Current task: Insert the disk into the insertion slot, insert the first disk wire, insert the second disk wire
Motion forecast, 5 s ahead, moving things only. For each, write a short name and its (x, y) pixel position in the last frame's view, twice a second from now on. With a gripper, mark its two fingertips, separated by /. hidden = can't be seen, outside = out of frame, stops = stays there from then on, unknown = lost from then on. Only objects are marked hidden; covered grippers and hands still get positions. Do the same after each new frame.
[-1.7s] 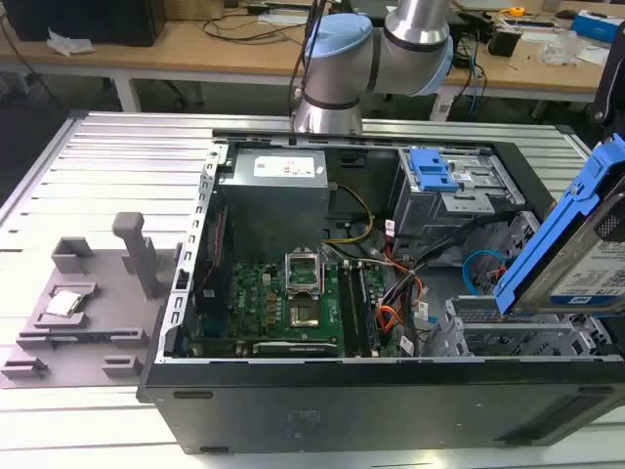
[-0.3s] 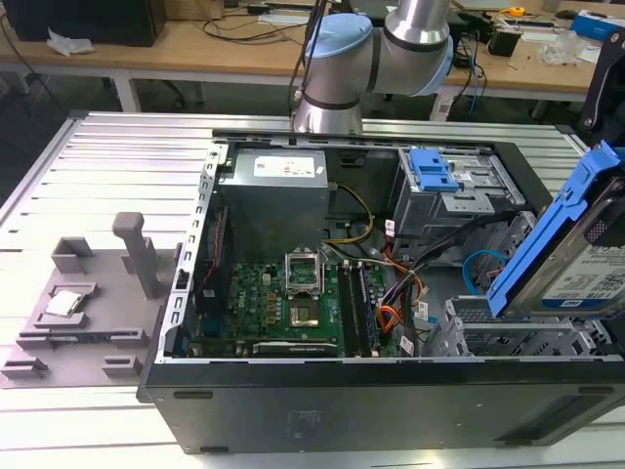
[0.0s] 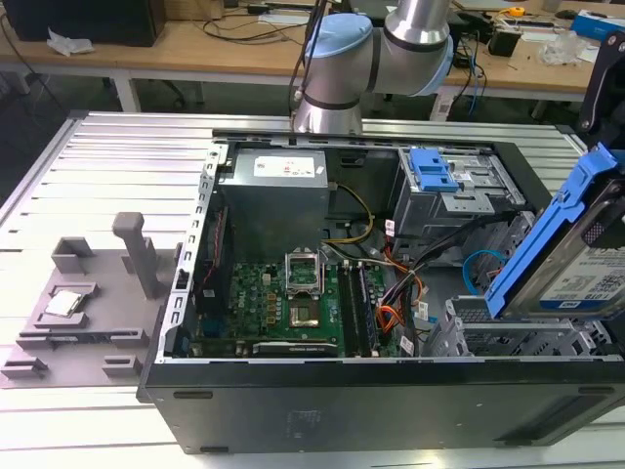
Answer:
hard disk in blue caddy: (603, 241) (598, 245) (594, 248) (590, 252) (582, 252) (575, 252) (567, 252) (561, 254) (555, 257) (550, 260) (544, 264)
gripper: (574, 207)/(595, 236) (571, 210)/(591, 239) (566, 215)/(586, 244) (562, 219)/(582, 248) (558, 225)/(577, 254) (552, 220)/(570, 248) (541, 219)/(558, 246) (533, 225)/(549, 251) (529, 224)/(544, 250) (525, 229)/(539, 255) (519, 231)/(532, 256)

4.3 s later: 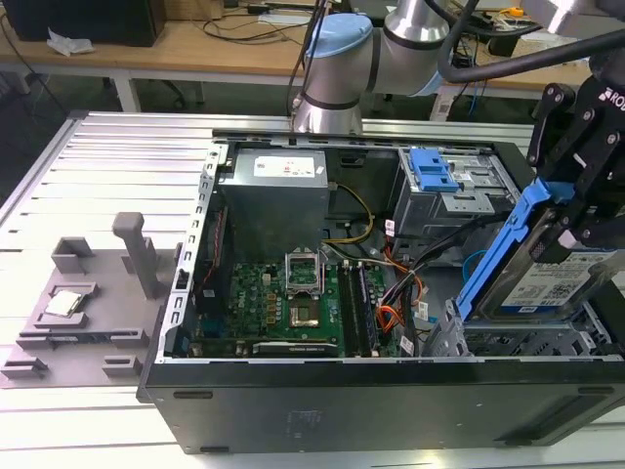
hard disk in blue caddy: (552, 258) (546, 262) (541, 267) (536, 271) (530, 276) (518, 294) (489, 339) stops
gripper: (526, 227)/(541, 253) (520, 233)/(535, 259) (517, 233)/(531, 258) (511, 242)/(524, 267) (505, 251)/(517, 276) (505, 251)/(517, 276) (504, 248)/(519, 280) (504, 248)/(519, 280) (509, 262)/(511, 267) stops

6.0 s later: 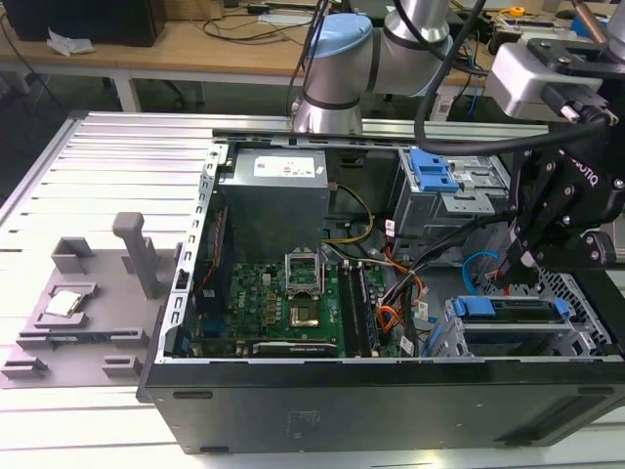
gripper: (508, 267)/(508, 268) (507, 271)/(507, 271) (506, 273)/(506, 274) (505, 275)/(505, 275) (504, 276)/(504, 276) (503, 277)/(504, 278) (503, 279)/(503, 279) (502, 280)/(502, 281) (500, 283)/(501, 283) stops

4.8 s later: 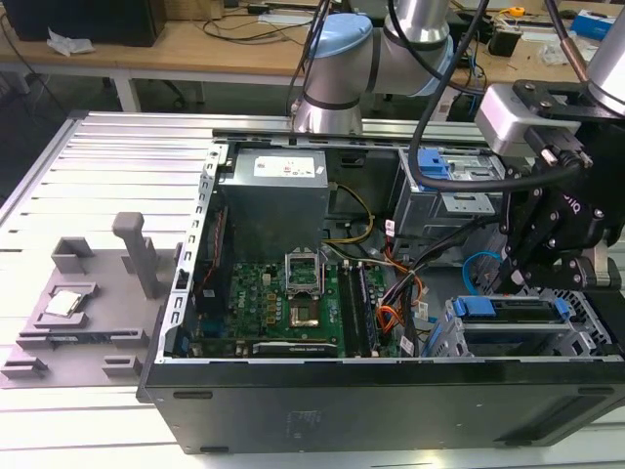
gripper: (499, 284)/(499, 285) (498, 285)/(499, 286) (498, 287)/(498, 287) (500, 289)/(501, 289) (508, 289)/(508, 290) (519, 289)/(519, 290) (530, 289)/(531, 290) (533, 289)/(533, 290) (533, 289)/(534, 290) (533, 289)/(534, 290) (530, 283)/(537, 297)

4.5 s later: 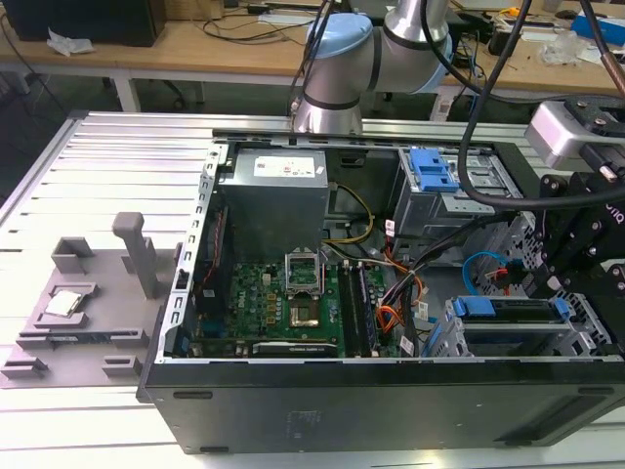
red and orange disk power cable: (504, 275) (504, 275) (504, 275) (504, 275) (504, 275) (504, 275) (504, 277) (505, 278) (507, 278) (513, 279) (518, 279)
gripper: (533, 289)/(534, 290) (530, 283)/(537, 297) (534, 271)/(546, 294) (536, 265)/(548, 288) (529, 260)/(541, 283) (522, 267)/(533, 289) (522, 267)/(533, 289) (525, 275)/(528, 281) (525, 275)/(528, 282) (530, 275)/(533, 281) (548, 276)/(552, 282)

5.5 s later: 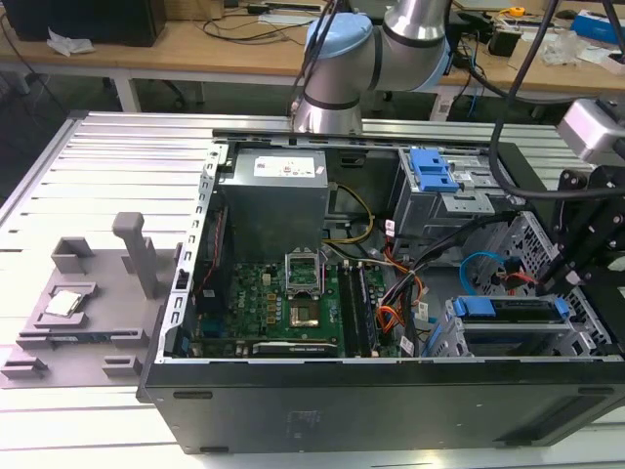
red and orange disk power cable: (522, 279) (519, 281) (516, 282) (513, 284) stops
gripper: (548, 279)/(551, 285) (545, 282)/(549, 288) (535, 284)/(539, 290) (534, 288)/(537, 294) (532, 288)/(535, 294) (530, 292)/(533, 298) (530, 293)/(533, 300) (529, 292)/(534, 301) (531, 288)/(537, 301) (539, 278)/(546, 290) (550, 275)/(550, 276)

